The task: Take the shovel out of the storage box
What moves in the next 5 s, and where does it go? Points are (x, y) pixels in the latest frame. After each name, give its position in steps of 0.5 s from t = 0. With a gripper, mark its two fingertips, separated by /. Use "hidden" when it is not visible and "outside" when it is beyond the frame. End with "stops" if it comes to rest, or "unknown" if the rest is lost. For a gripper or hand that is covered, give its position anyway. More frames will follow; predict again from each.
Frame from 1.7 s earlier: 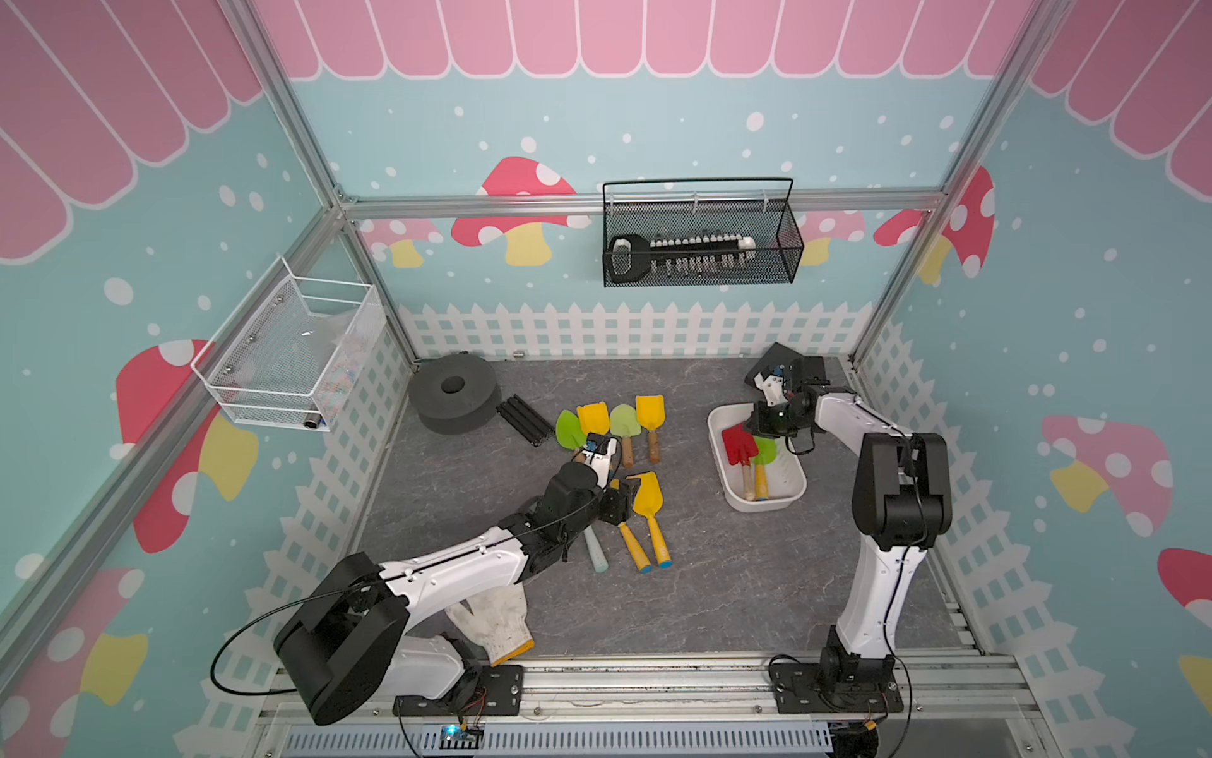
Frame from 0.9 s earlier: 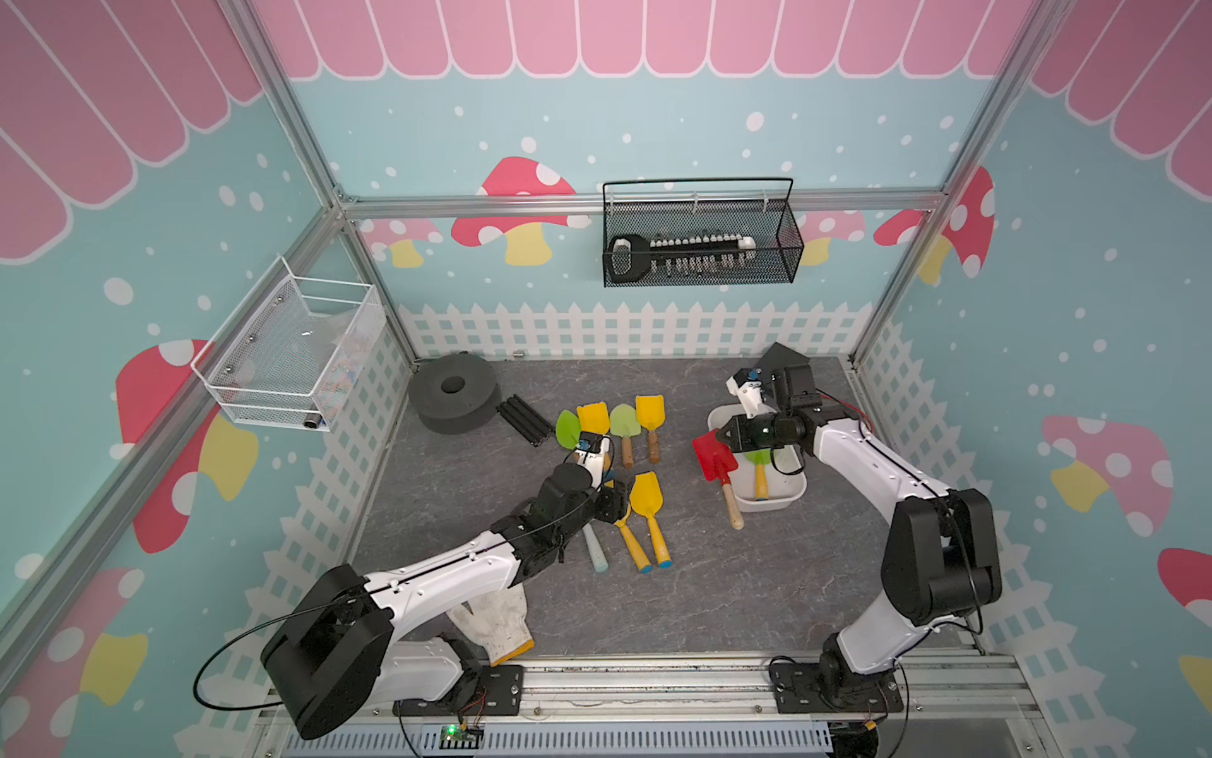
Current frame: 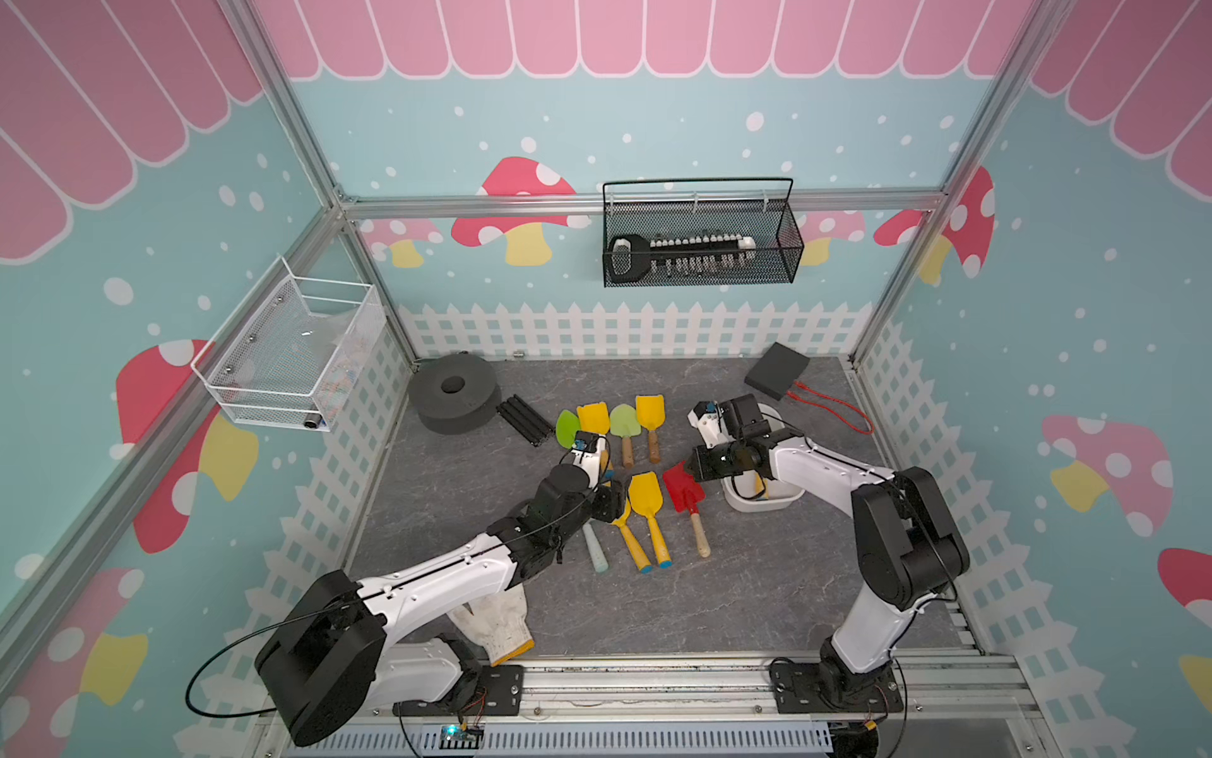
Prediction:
robot's right gripper: (685, 468)/(686, 468) (682, 469)/(683, 469) (683, 469)/(684, 469) (678, 467)/(680, 467) (673, 469)/(685, 468) (678, 460)/(695, 458) (706, 465)/(724, 463) (736, 473)/(755, 473) (743, 471)/(765, 471) (747, 462)/(766, 463) (747, 476)/(762, 477)

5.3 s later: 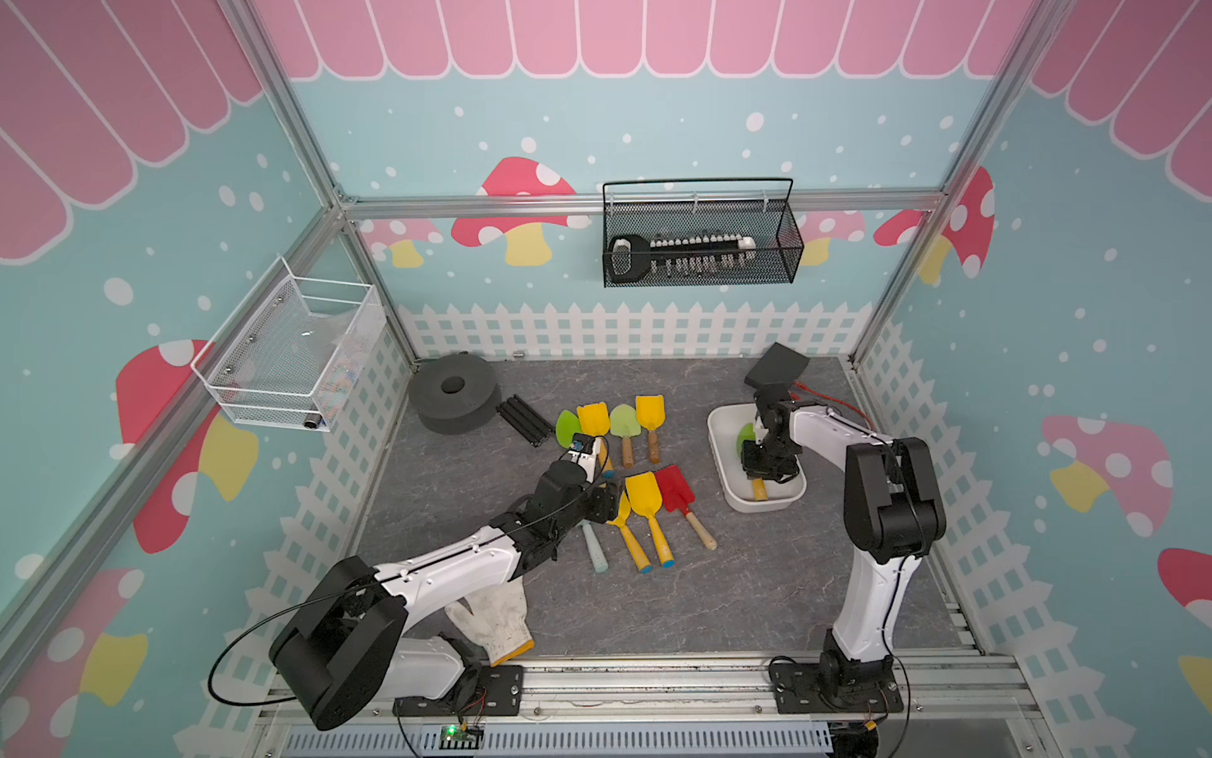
green shovel with yellow handle: (754, 460) (754, 451) (742, 466) (721, 491) (700, 515) (685, 527) (692, 491) (695, 477) stops
robot's right gripper: (751, 476)/(759, 477) (753, 467)/(760, 468) (740, 483)/(748, 483) (744, 506)/(752, 506) (713, 542)/(721, 541) (686, 547)/(694, 544) (693, 506)/(701, 504) (694, 494)/(702, 492) (704, 494)/(711, 493) (704, 496)/(712, 494) (700, 482)/(719, 477)

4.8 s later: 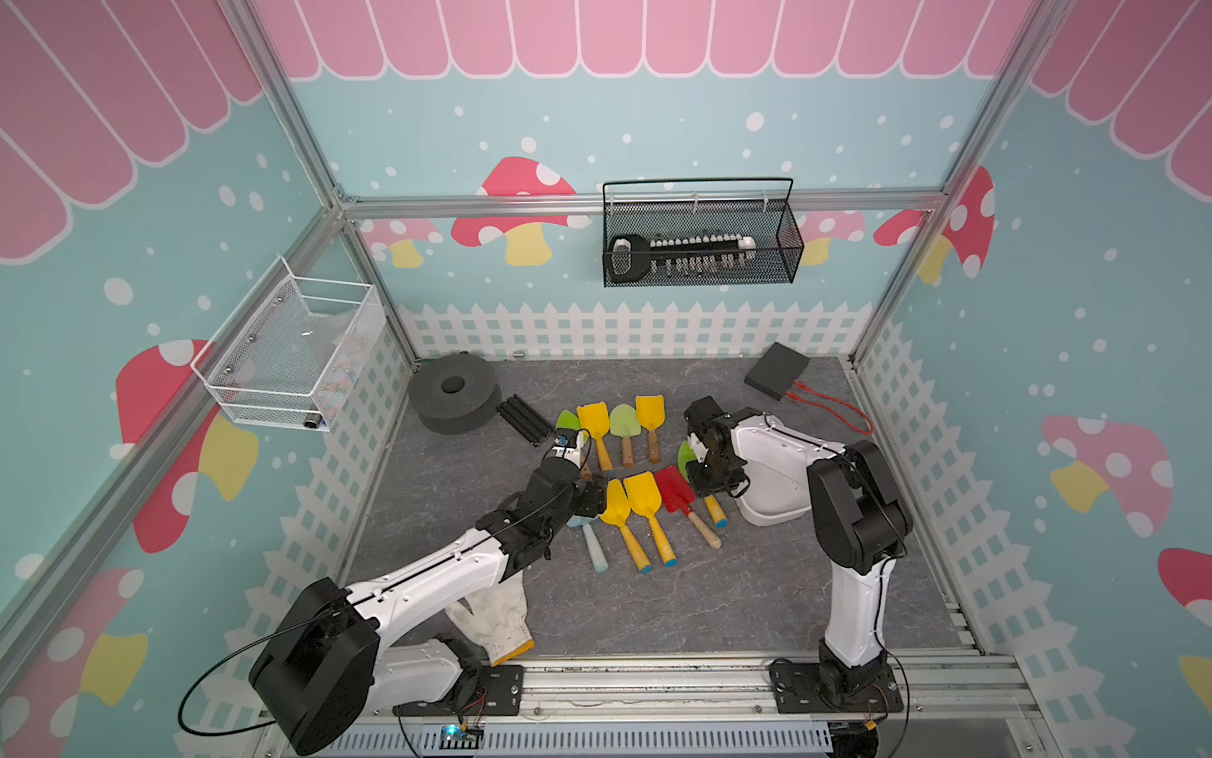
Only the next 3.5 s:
robot's left gripper: (573, 470)/(607, 475) (544, 461)/(592, 464) (472, 457)/(522, 450) (437, 464)/(485, 451) (446, 457)/(492, 446) (447, 461)/(493, 449) (463, 447)/(509, 441) (463, 449)/(509, 443)
robot's right gripper: (699, 493)/(715, 489) (702, 459)/(726, 451) (730, 450)/(771, 436) (774, 452)/(818, 445) (772, 454)/(815, 448) (767, 459)/(809, 450) stops

